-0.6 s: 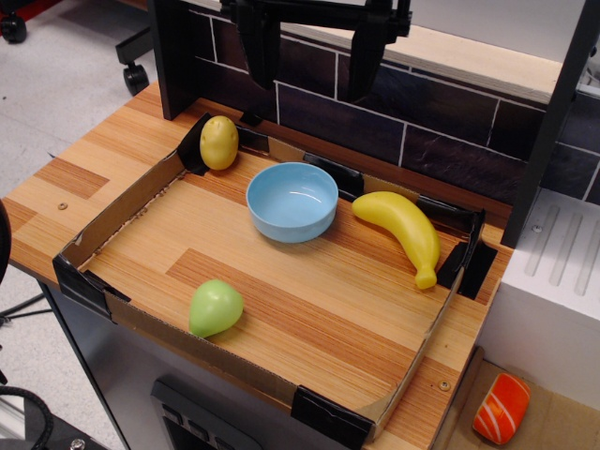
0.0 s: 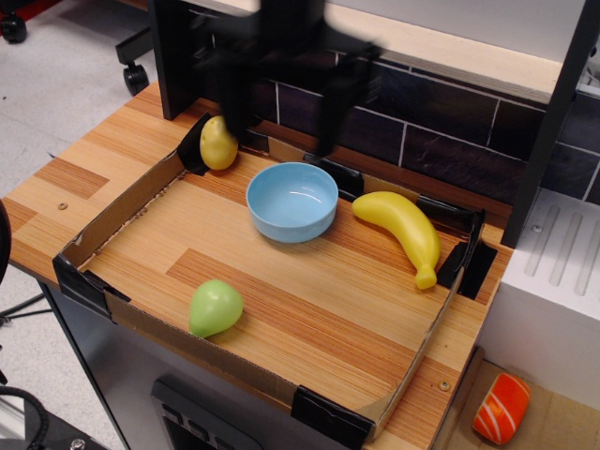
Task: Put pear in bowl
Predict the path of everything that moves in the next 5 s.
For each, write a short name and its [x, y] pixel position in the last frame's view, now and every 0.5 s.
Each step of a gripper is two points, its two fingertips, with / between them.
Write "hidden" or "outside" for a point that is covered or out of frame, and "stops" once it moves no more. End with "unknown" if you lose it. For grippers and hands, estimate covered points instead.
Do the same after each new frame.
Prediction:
green pear: [216, 308] [216, 308] [216, 308] [216, 307] [217, 298] [213, 256] [256, 181] [283, 171] [298, 182] [299, 188] [300, 187]
black gripper: [238, 140]/[324, 156] [206, 202]/[284, 226] [175, 264]/[243, 295] [173, 306]/[234, 340] [186, 307]/[233, 334] [182, 269]/[237, 291] [225, 199]/[282, 213] [248, 187]/[309, 202] [256, 195]/[322, 212] [254, 152]/[326, 169] [237, 112]/[315, 126]

